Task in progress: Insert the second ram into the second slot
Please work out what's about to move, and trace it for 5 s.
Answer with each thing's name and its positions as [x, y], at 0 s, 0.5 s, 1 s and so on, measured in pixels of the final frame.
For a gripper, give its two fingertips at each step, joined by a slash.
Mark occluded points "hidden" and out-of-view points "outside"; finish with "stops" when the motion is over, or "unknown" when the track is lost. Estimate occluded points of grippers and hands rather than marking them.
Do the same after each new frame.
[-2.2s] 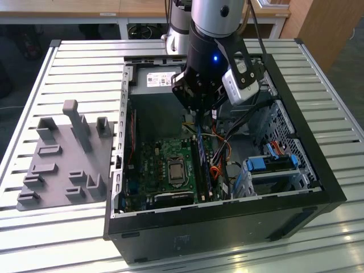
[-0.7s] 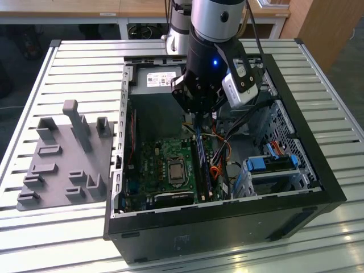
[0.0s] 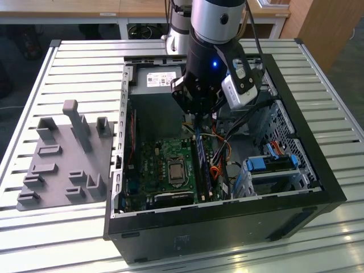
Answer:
blue RAM stick: [198, 139] [198, 140] [198, 141] [198, 142] [198, 142] [198, 143] [198, 144] [198, 145] stops
gripper: [195, 139]/[193, 139] [194, 140]/[193, 140] [194, 140]/[192, 140] [194, 141]/[192, 141] [194, 142]/[192, 142] [194, 142]/[192, 142] [194, 143]/[192, 143] [194, 144]/[192, 144] stops

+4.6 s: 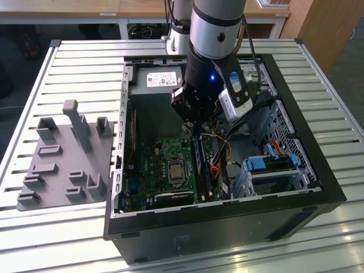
blue RAM stick: [197, 147] [197, 148] [197, 149] [197, 150] [197, 150] [197, 150] [197, 151] [197, 152] [197, 153] stops
gripper: [193, 146]/[191, 146] [193, 147]/[191, 147] [193, 148]/[191, 148] [193, 148]/[191, 148] [192, 149]/[190, 149] [192, 149]/[190, 149] [192, 150]/[190, 150] [192, 150]/[190, 150] [192, 151]/[190, 151] [192, 152]/[190, 152] [191, 154]/[190, 154]

